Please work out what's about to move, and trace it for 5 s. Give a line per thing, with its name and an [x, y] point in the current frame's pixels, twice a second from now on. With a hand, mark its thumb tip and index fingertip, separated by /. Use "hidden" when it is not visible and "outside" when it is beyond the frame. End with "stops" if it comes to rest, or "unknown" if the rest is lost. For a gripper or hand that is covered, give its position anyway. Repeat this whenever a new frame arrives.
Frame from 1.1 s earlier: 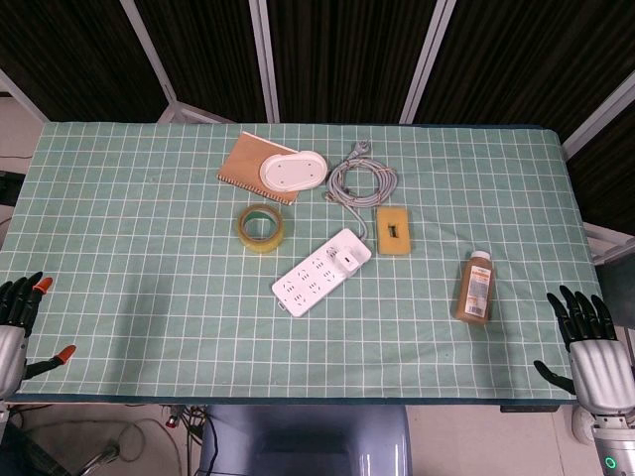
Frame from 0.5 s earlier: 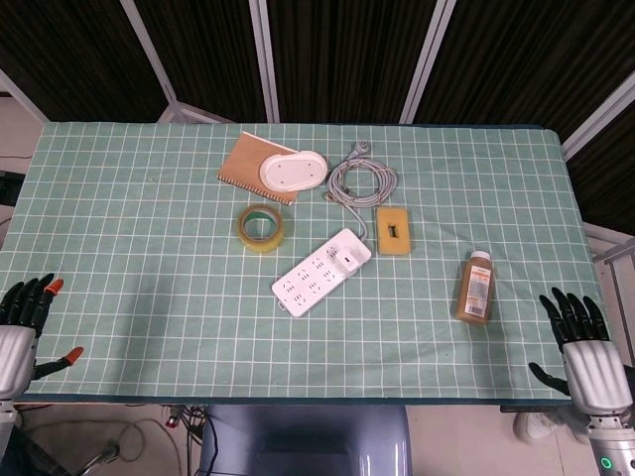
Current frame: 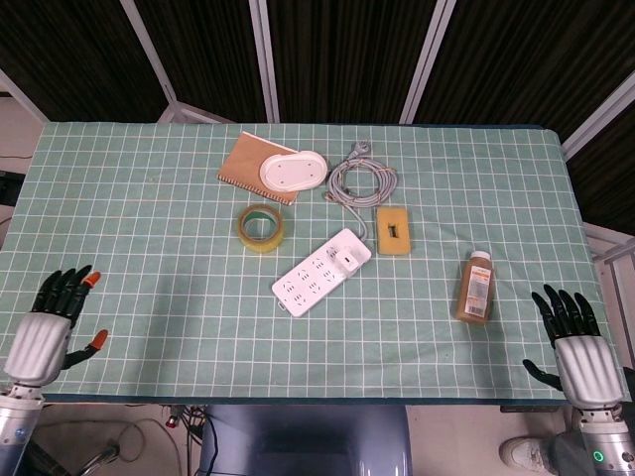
left robot hand: [105, 332]/[98, 274] [204, 322]/[225, 277] [258, 322]/[284, 286] [274, 327]/[300, 294] [279, 331]/[304, 299] [280, 331]/[305, 299] [281, 330]/[306, 298] [283, 331]/[308, 299] [284, 332]/[309, 300] stops
right robot hand: [524, 361]/[533, 294] [497, 341]/[498, 271] [452, 315]/[440, 246] [413, 297]/[388, 232] [378, 289]/[344, 231] [360, 281]/[330, 237] [355, 274]/[334, 243] [348, 270]/[332, 247] stops

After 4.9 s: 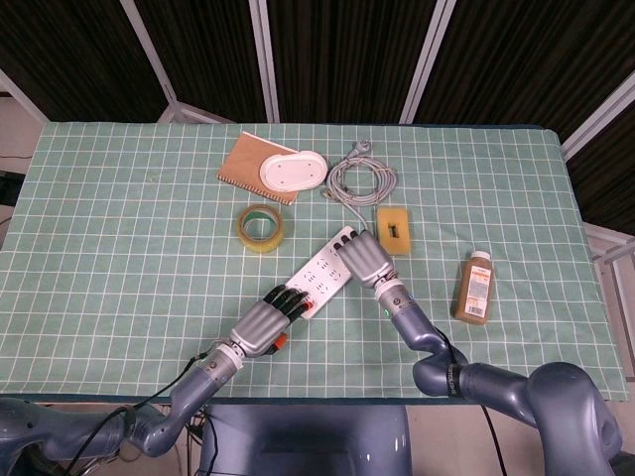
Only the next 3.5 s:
left robot hand: [286, 335]/[312, 304] [286, 335]/[312, 304] [288, 336]/[314, 306] [290, 335]/[316, 305] [292, 332]/[316, 300] [285, 294]/[305, 255] [224, 293]/[238, 248] [163, 313]/[159, 254]
right robot hand: [350, 268]/[335, 245] [349, 268]/[332, 245] [350, 267]/[333, 243] [351, 266]/[333, 239] [354, 265]/[333, 235] [386, 257]/[373, 221] [431, 283]/[420, 246] [453, 299]/[445, 244]

